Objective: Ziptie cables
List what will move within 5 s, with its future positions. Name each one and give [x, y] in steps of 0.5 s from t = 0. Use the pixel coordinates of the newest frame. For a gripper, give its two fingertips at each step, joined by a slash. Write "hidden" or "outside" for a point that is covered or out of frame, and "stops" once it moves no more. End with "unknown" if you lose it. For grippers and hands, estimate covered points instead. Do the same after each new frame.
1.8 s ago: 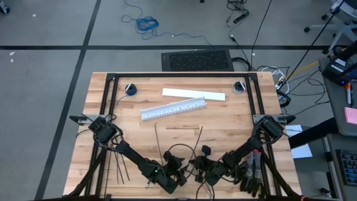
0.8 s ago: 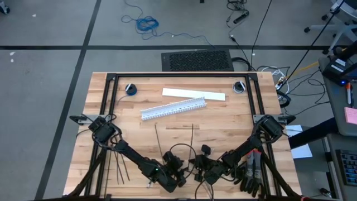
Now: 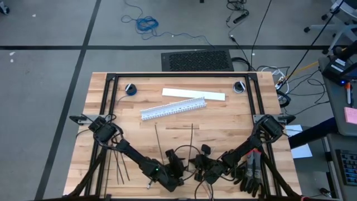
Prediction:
wire bundle with black zip ties: [182, 171] [183, 172] [184, 172] [185, 173] [186, 175] [186, 176] [186, 176] [186, 175] [185, 165] [184, 150] [184, 150]
robot's left gripper: [186, 159]/[188, 165] [186, 158]/[189, 165] [189, 163]/[191, 170] [191, 167]/[193, 175] [190, 167]/[192, 174] [184, 166]/[186, 174] [167, 178]/[168, 186] [163, 176]/[165, 183] [162, 160]/[162, 161] [159, 148]/[159, 148] [159, 149]/[159, 149]
robot's right gripper: [189, 160]/[189, 160] [189, 160]/[189, 160] [189, 161]/[189, 161] [190, 161]/[190, 161] [190, 161]/[190, 161] [197, 182]/[196, 178] [197, 178]/[197, 172] [198, 176]/[198, 170] [200, 164]/[200, 163] [196, 149]/[197, 148] [197, 153]/[197, 147]

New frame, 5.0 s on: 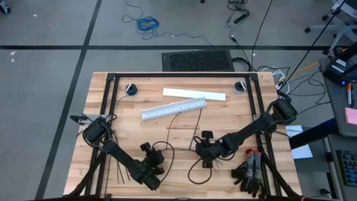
wire bundle with black zip ties: [184, 150] [183, 146] [183, 145] [183, 147] [183, 147] [187, 145] [192, 130] [190, 105] [180, 100] [180, 100] [177, 107]
robot's left gripper: [159, 149]/[159, 149] [159, 149]/[160, 149] [159, 150]/[160, 150] [160, 150]/[160, 150] [159, 150]/[159, 150] [162, 148]/[162, 148] [169, 133]/[169, 133] [168, 107]/[168, 107] [161, 100]/[161, 100] [156, 102]/[156, 102] [150, 104]/[150, 104]
robot's right gripper: [197, 153]/[197, 147] [192, 155]/[192, 147] [193, 147]/[194, 140] [187, 149]/[189, 142] [191, 147]/[191, 147] [196, 145]/[196, 145] [205, 128]/[205, 128] [204, 101]/[204, 101] [202, 91]/[202, 91] [195, 97]/[195, 97] [189, 104]/[189, 104]

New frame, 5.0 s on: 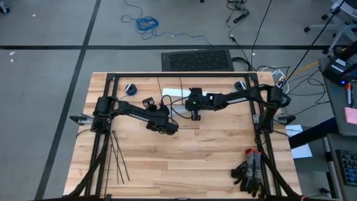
wire bundle with black zip ties: [177, 107] [176, 115] [175, 115] [176, 116] [177, 117] [177, 116] [177, 116] [179, 116] stops
white slotted cable duct: [173, 110] [175, 117] [175, 116] [175, 116] [176, 116] [176, 116] stops
robot's left gripper: [150, 104]/[150, 104] [146, 111]/[147, 111] [150, 114]/[150, 114] [154, 109]/[154, 115] [149, 110]/[152, 115] [140, 114]/[143, 118] [147, 114]/[149, 118] [147, 114]/[150, 118] stops
robot's right gripper: [189, 104]/[189, 104] [189, 113]/[189, 112] [194, 108]/[195, 101] [194, 115]/[195, 109] [207, 110]/[208, 106] [199, 105]/[199, 105] [197, 99]/[197, 99] [201, 107]/[201, 107] [202, 106]/[202, 106] [203, 99]/[203, 99] [210, 108]/[210, 108]

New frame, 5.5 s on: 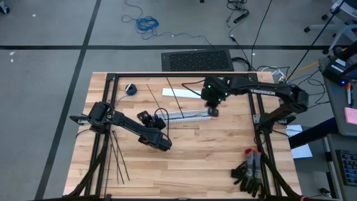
robot's left gripper: [150, 114]/[152, 118] [154, 112]/[157, 116] [149, 112]/[151, 116] [143, 115]/[146, 120] [152, 121]/[156, 126] [152, 121]/[156, 125] [144, 117]/[149, 121] [144, 121]/[148, 125] [144, 121]/[148, 125] [145, 121]/[149, 125] [146, 121]/[152, 126]
robot's right gripper: [205, 107]/[205, 107] [185, 113]/[185, 113] [184, 117]/[184, 117] [186, 117]/[186, 117] [191, 118]/[191, 118] [191, 117]/[191, 117] [177, 121]/[177, 114] [163, 118]/[162, 109] [163, 114]/[163, 113] [160, 114]/[160, 114] [161, 116]/[161, 116]

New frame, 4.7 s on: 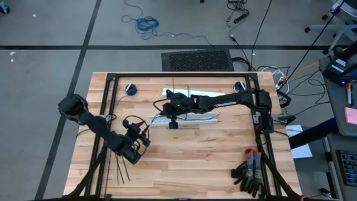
robot's left gripper: [146, 121]/[150, 125] [147, 121]/[154, 128] [152, 125]/[159, 133] [154, 123]/[159, 127] [157, 125]/[157, 126] [160, 126]/[160, 126] [163, 127]/[164, 127] [162, 126]/[163, 126] [154, 123]/[155, 123] stops
robot's right gripper: [160, 114]/[160, 114] [160, 116]/[160, 116] [159, 116]/[159, 116] [160, 116]/[160, 116] [163, 121]/[163, 117] [177, 128]/[177, 120] [172, 121]/[173, 115] [174, 118]/[174, 118] [175, 118]/[175, 118] [177, 122]/[178, 120] [169, 122]/[169, 116]

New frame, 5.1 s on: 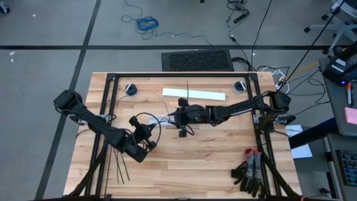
wire bundle with black zip ties: [184, 119] [184, 119] [184, 119] [184, 119] [184, 118] [185, 117] [187, 115] [186, 114] [186, 112] [184, 112] [183, 113]
robot's left gripper: [155, 124]/[155, 125] [157, 125]/[157, 125] [157, 124]/[157, 124] [157, 124]/[157, 124] [158, 114]/[158, 114] [160, 108]/[161, 109] [161, 106]/[161, 107] [162, 103]/[163, 104] [165, 103]/[165, 103] [161, 104]/[162, 104] [153, 105]/[153, 106]
robot's right gripper: [167, 121]/[168, 115] [161, 121]/[161, 116] [164, 118]/[164, 118] [168, 121]/[168, 117] [178, 125]/[179, 119] [183, 122]/[184, 116] [189, 120]/[190, 115] [183, 118]/[185, 112] [180, 113]/[181, 110] [187, 114]/[187, 114] [190, 114]/[190, 114]

